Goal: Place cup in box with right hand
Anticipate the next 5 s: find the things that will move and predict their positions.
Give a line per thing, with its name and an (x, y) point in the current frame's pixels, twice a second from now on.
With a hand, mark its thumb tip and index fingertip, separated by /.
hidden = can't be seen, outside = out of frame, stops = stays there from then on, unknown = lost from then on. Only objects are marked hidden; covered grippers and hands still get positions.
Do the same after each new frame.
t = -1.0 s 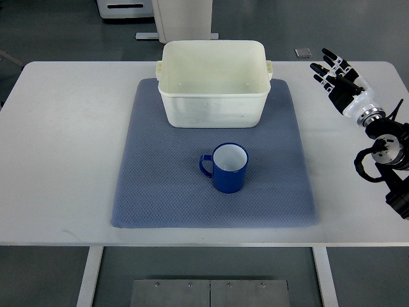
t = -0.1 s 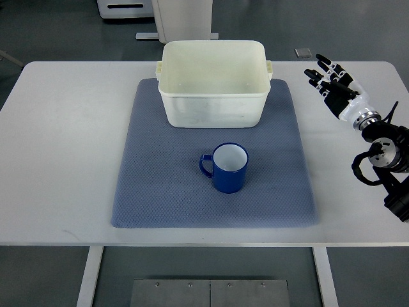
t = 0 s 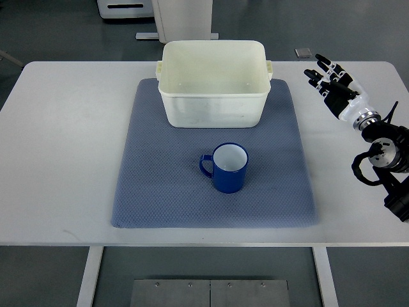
right robot hand: (305, 72)/(316, 55) (304, 71)/(315, 54) (300, 67)/(311, 48) (283, 59)/(288, 31) (242, 92)/(236, 47) (226, 136)/(213, 84) (227, 157)/(213, 108) (225, 170)/(212, 122) (225, 177)/(211, 130) (226, 180)/(216, 134) (226, 178)/(225, 138)

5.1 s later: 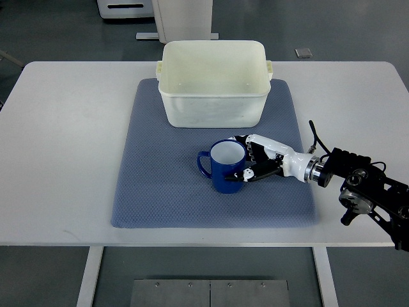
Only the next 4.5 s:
blue mug with white interior: (226, 166) (228, 126) (232, 89) (240, 70) (246, 54) (246, 59) (235, 94) (233, 77) stops
right robot hand: (226, 178)/(227, 139) (228, 137)/(236, 96) (230, 100)/(245, 58) (234, 77)/(253, 42) (237, 58)/(261, 30) (236, 62)/(261, 35) (231, 70)/(239, 38) (243, 63)/(253, 32) (288, 58)/(301, 37) (301, 69)/(314, 54)

